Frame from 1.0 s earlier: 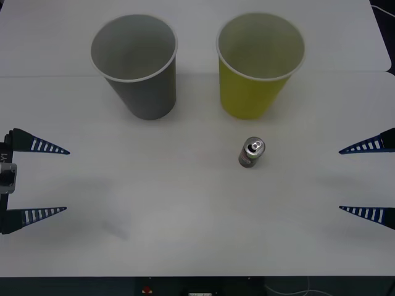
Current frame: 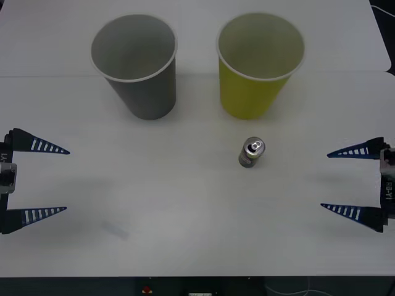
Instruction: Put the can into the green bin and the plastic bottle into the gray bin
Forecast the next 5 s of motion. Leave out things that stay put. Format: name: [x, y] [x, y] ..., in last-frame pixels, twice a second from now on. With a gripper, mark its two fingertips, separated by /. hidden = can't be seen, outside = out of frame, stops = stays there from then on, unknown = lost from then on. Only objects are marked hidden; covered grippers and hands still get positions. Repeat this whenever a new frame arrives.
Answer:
black Pepsi can: [252, 152] [252, 152] [252, 152] [252, 152] [252, 152] [252, 152] [254, 155] [262, 156] [275, 155] [298, 141] [326, 110]
robot's right gripper: [326, 207]/[330, 161] [308, 198]/[315, 156] [288, 192]/[297, 154] [264, 180]/[276, 146] [242, 172]/[256, 141] [239, 168]/[250, 145] [244, 157]/[244, 156] [248, 158]/[248, 156] [263, 158]/[263, 156] [279, 146]/[280, 144] [313, 114]/[314, 113]

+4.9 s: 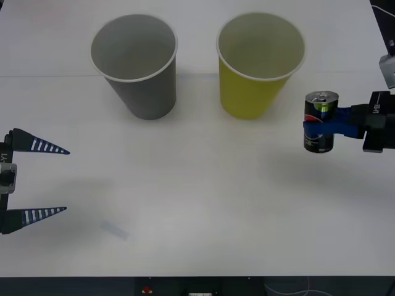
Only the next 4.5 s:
black Pepsi can: [320, 121] [338, 78] [320, 38] [302, 46] [285, 53] [257, 66] [246, 78] stops
robot's right gripper: [304, 124]/[305, 123] [322, 81]/[323, 80] [305, 43]/[307, 42] [276, 25]/[277, 24] [268, 30]/[270, 29] [260, 42]/[283, 22] [267, 48]/[291, 24] [289, 66]/[311, 36] [328, 121]/[341, 76] [359, 172]/[364, 119]

